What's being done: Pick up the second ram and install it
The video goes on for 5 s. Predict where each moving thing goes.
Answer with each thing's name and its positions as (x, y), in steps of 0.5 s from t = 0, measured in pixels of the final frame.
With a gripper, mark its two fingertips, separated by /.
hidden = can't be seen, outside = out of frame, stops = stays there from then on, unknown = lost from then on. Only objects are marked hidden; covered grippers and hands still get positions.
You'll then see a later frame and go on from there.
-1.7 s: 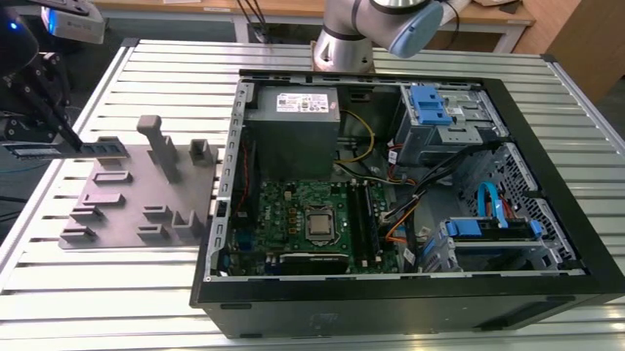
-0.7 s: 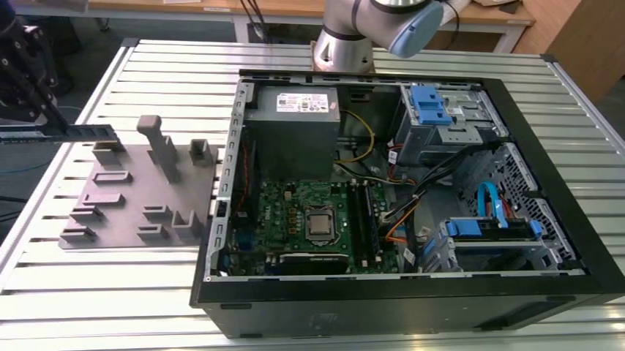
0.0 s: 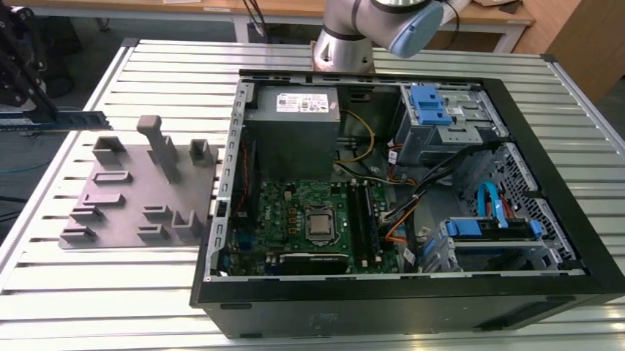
blue RAM stick: (42, 121) (42, 121) (46, 121) (57, 121) (67, 121) (78, 121) (89, 121) (100, 122) (111, 122) (122, 122) (133, 122)
gripper: (50, 118)/(48, 120) (49, 118)/(48, 120) (51, 118)/(50, 120) (64, 118)/(63, 120) (78, 118)/(77, 120) (89, 118)/(88, 121) (99, 119)/(98, 121) (109, 119)/(108, 121) (119, 119)/(119, 121) (130, 119)/(130, 121) (142, 119)/(141, 121)

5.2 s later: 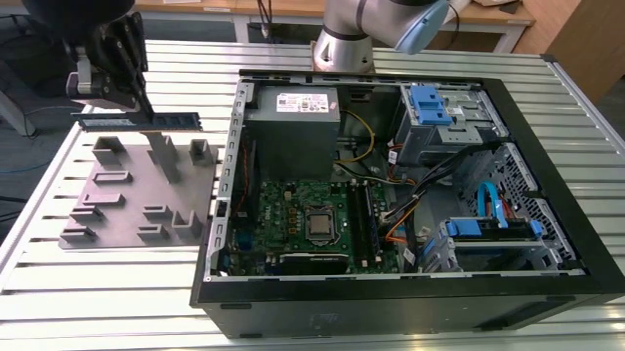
blue RAM stick: (137, 122) (149, 122) (157, 122) (168, 122) (180, 122) (192, 122) (204, 123) (214, 123) (223, 123) (233, 123) (243, 123)
gripper: (146, 119)/(146, 122) (157, 120)/(156, 122) (167, 120)/(166, 122) (177, 120)/(177, 122) (191, 120)/(190, 122) (202, 120)/(202, 122) (212, 120)/(212, 123) (222, 121)/(221, 123) (231, 121)/(231, 123) (241, 121)/(241, 123) (252, 121)/(251, 123)

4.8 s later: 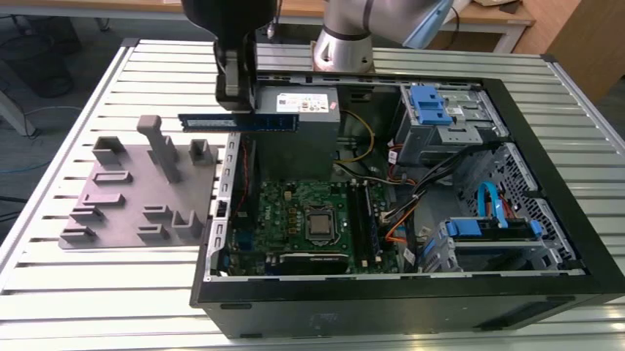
blue RAM stick: (238, 123) (251, 123) (261, 123) (270, 123) (280, 123) (291, 123) (302, 124) (313, 125) (319, 128) (324, 132) (328, 137)
gripper: (247, 121)/(247, 123) (258, 121)/(258, 123) (268, 121)/(268, 124) (278, 122)/(278, 124) (288, 122)/(288, 124) (298, 122)/(299, 124) (309, 122)/(309, 124) (321, 123)/(321, 125) (328, 125)/(329, 127) (331, 130)/(331, 132) (336, 135)/(336, 137)

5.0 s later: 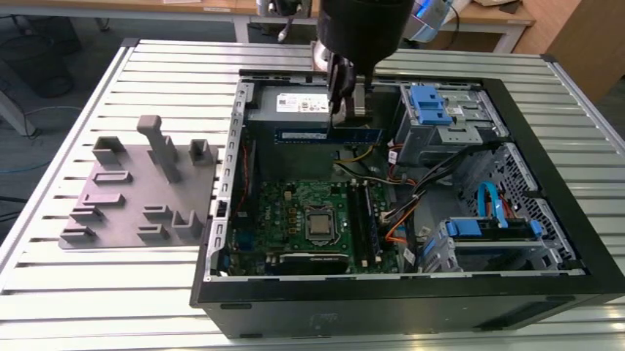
blue RAM stick: (328, 137) (336, 138) (344, 140) (353, 142) (359, 145) (365, 148) (371, 151) (377, 154) (374, 157) (371, 160) (368, 163)
gripper: (336, 135)/(336, 137) (343, 137)/(343, 139) (352, 139)/(352, 141) (359, 141)/(360, 143) (366, 142)/(366, 144) (372, 144)/(373, 146) (379, 146)/(379, 148) (382, 152)/(382, 154) (380, 161)/(381, 163) (375, 171)/(375, 173) (371, 177)/(371, 180)

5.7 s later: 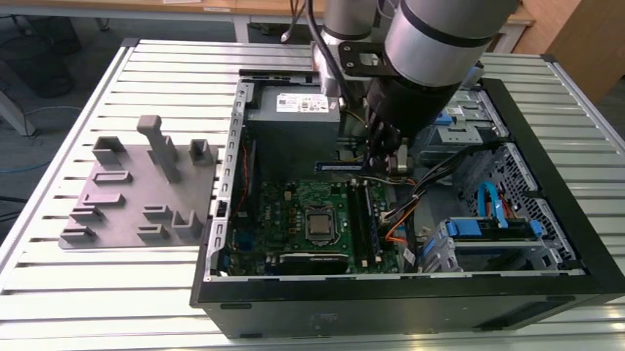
blue RAM stick: (363, 168) (362, 171) (360, 175) (358, 179) (357, 183) stops
gripper: (369, 167)/(369, 169) (368, 168)/(369, 170) (366, 172)/(367, 174) (363, 177)/(364, 179) (361, 182)/(361, 184) stops

